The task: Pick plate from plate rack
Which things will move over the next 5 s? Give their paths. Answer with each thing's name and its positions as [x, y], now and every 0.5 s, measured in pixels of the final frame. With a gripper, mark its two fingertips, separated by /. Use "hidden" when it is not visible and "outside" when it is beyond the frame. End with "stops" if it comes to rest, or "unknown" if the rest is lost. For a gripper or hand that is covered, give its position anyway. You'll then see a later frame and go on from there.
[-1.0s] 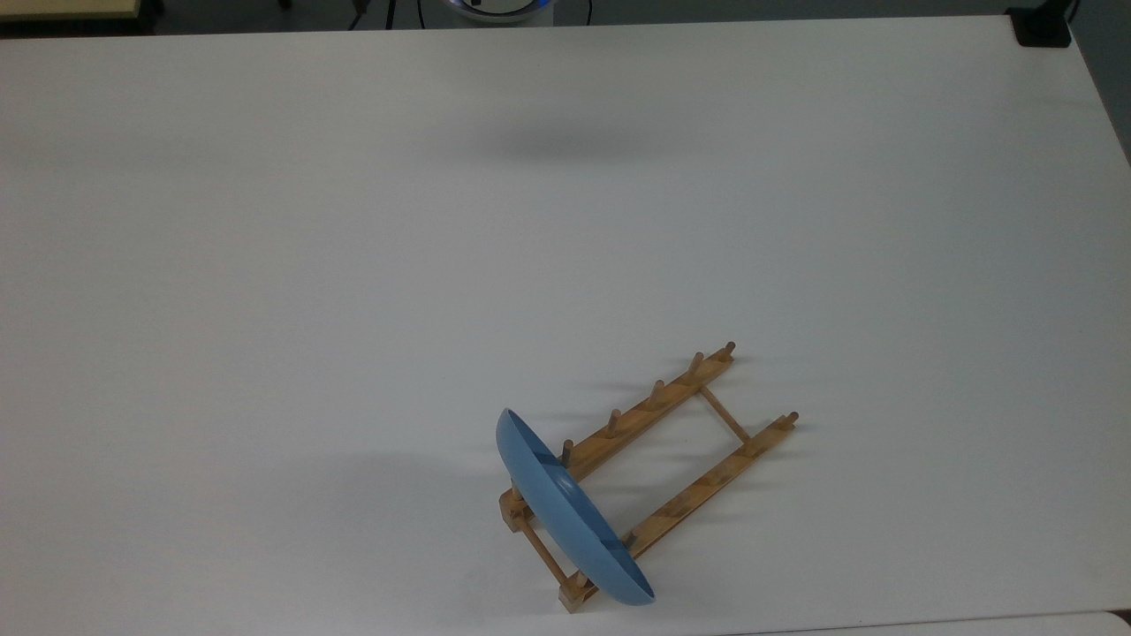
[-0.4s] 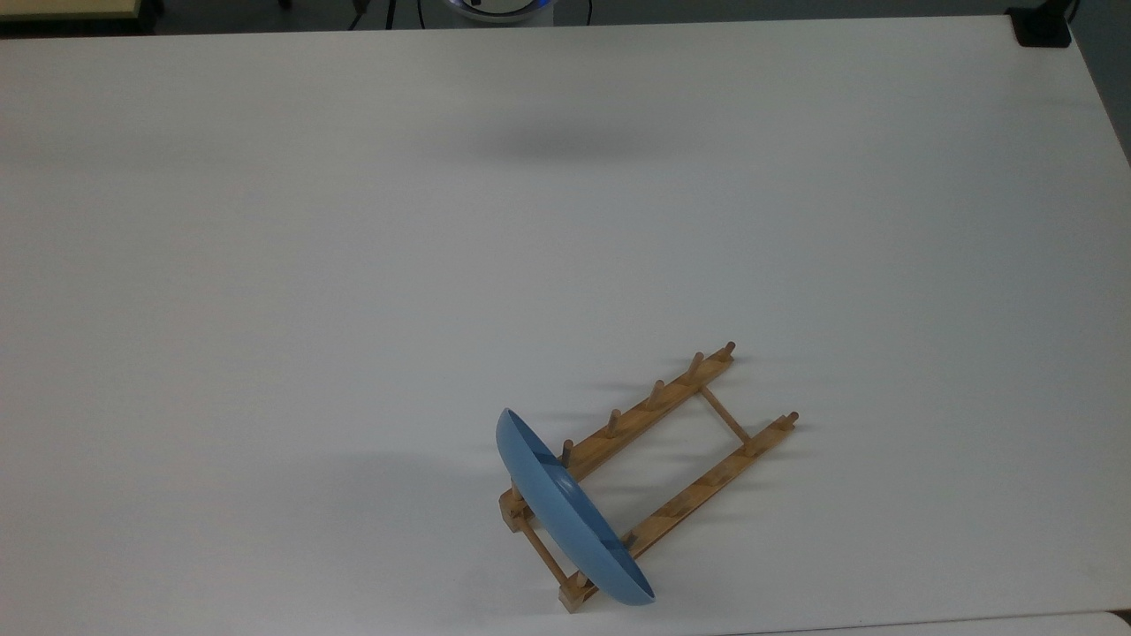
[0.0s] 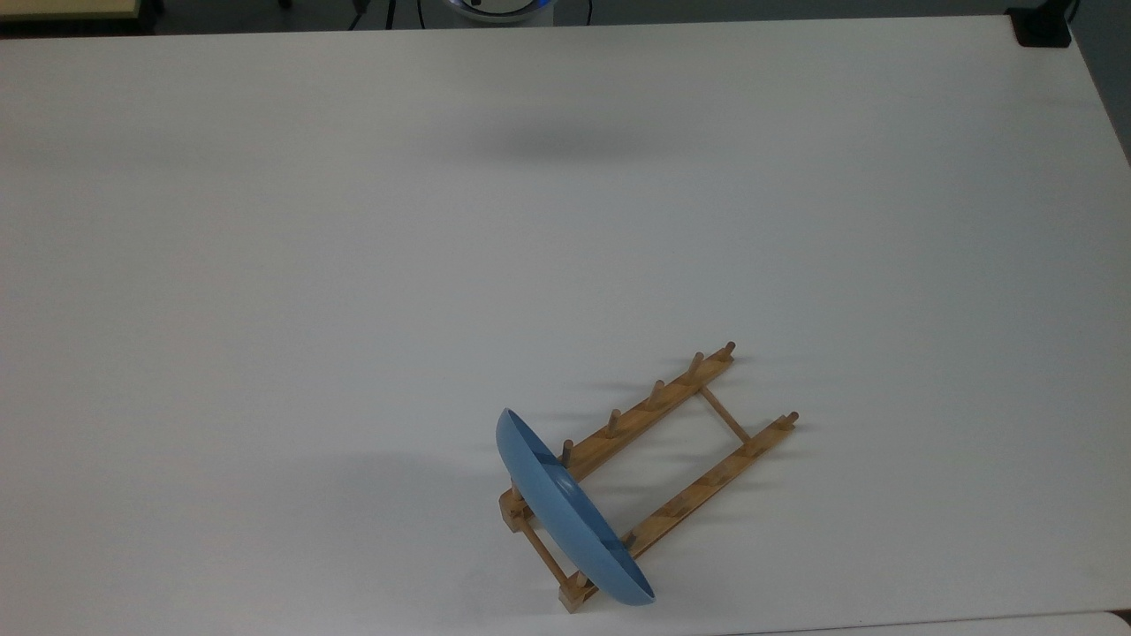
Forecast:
blue plate: [574, 507] [574, 507] [574, 507] [574, 507] [574, 507] [574, 507] [574, 507] [578, 507] [586, 512] [565, 502] [491, 404]
gripper: [367, 9]/[471, 1] [367, 11]/[471, 2] [337, 70]/[444, 50] [348, 205]/[464, 206] [437, 348]/[543, 361] [444, 408]/[546, 422] [484, 430]/[520, 435] [500, 439]/[528, 442] [511, 450]/[519, 451] [494, 442]/[503, 443] [408, 345]/[416, 348]

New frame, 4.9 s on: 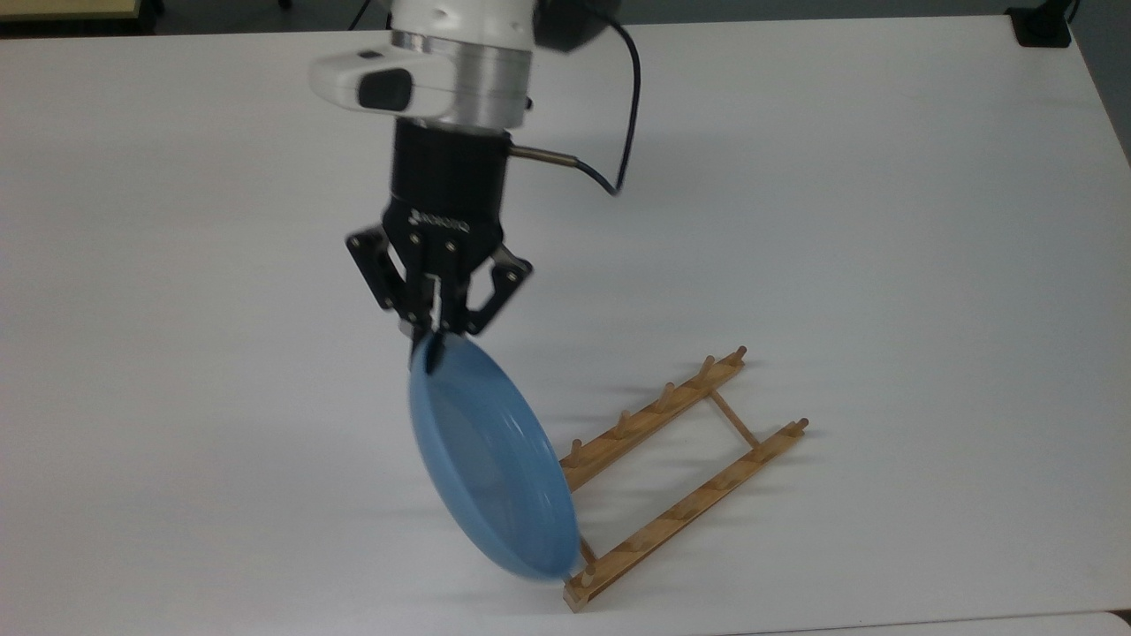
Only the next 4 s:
blue plate: [495, 456] [480, 254] [486, 144] [487, 164] [483, 194] [482, 203] stops
gripper: [423, 376]/[432, 378] [394, 218]/[402, 218] [396, 113]/[403, 110] [418, 169]/[423, 167] [411, 197]/[417, 195] [376, 210]/[429, 193] [329, 152]/[411, 139] outside outside

